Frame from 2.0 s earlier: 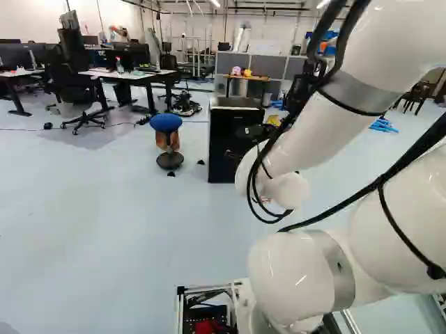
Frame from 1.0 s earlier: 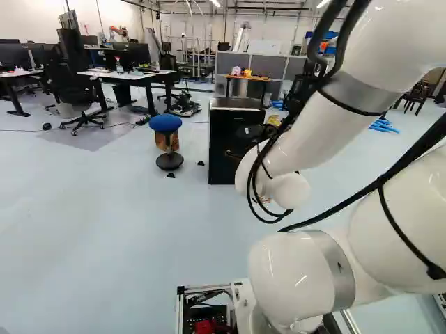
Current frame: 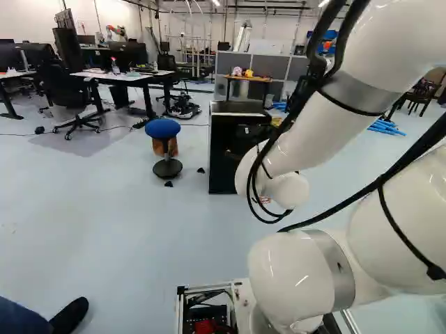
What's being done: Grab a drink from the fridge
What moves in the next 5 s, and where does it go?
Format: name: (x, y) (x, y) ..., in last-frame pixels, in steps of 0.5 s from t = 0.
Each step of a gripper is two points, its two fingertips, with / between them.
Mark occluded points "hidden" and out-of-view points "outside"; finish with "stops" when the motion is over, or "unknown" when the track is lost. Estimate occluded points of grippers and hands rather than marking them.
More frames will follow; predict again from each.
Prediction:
black mini fridge door: (238, 154) (240, 158) (243, 163) (245, 168) (248, 173) (252, 178) (262, 182) (268, 184) stops

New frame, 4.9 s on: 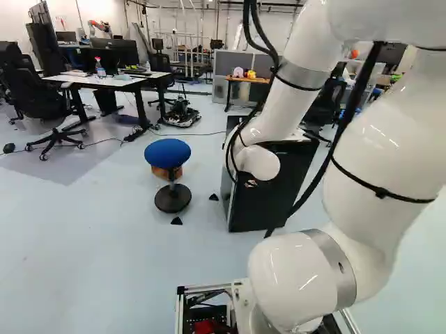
robot's right gripper: (229, 144)/(256, 148) (231, 146)/(258, 151) (235, 148)/(261, 153) (235, 148)/(261, 153) (234, 146)/(260, 152) (237, 146)/(262, 151) (238, 144)/(264, 150) stops

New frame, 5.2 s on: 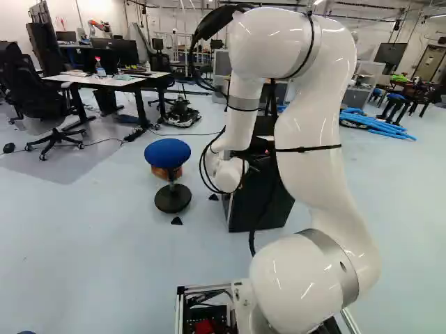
robot's right gripper: (241, 144)/(265, 151) (241, 144)/(266, 152) (242, 145)/(266, 154) (239, 144)/(263, 152) (239, 143)/(263, 152) (240, 143)/(264, 152) (242, 143)/(266, 153) (244, 145)/(268, 155) (243, 148)/(269, 158) (246, 148)/(271, 158) (250, 148)/(274, 160)

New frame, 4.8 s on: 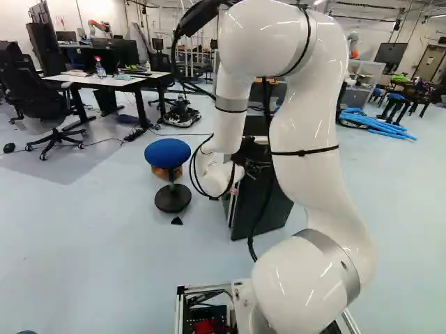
black mini fridge door: (270, 189) (271, 192) (272, 194) (273, 197) (275, 201) (280, 206) (286, 209) (290, 211) (297, 213) (306, 215) (317, 213)
robot's right gripper: (248, 148)/(273, 159) (252, 149)/(277, 162) (258, 152)/(282, 165) (265, 155)/(289, 171) (272, 161)/(295, 180) (280, 167)/(301, 189) (290, 174)/(308, 200) (300, 175)/(313, 203) (313, 176)/(319, 204) (326, 180)/(325, 207) (339, 184)/(330, 209)

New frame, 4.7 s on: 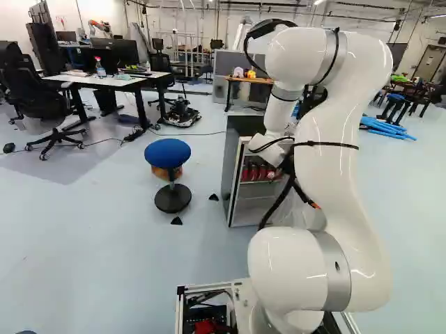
black mini fridge door: (310, 215) (321, 212) (333, 209) (340, 206) stops
robot's right gripper: (331, 182)/(326, 208) (344, 184)/(333, 208) (358, 180)/(346, 203) (372, 173)/(360, 197) (373, 167)/(367, 192) (370, 159)/(376, 186) (361, 151)/(378, 177) (349, 144)/(374, 168) (336, 140)/(366, 160) (320, 139)/(353, 155) (299, 141)/(331, 152)

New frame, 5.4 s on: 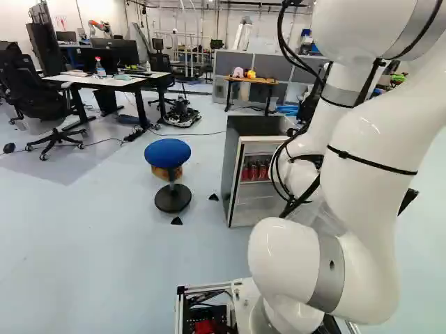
robot's right gripper: (284, 145)/(313, 152) (281, 151)/(310, 159) (279, 157)/(307, 164) (272, 161)/(298, 167) (265, 164)/(290, 168) (259, 167)/(283, 170) (258, 171)/(281, 174) (258, 173)/(281, 177) (262, 175)/(284, 180) (266, 175)/(288, 181) (268, 174)/(289, 180)

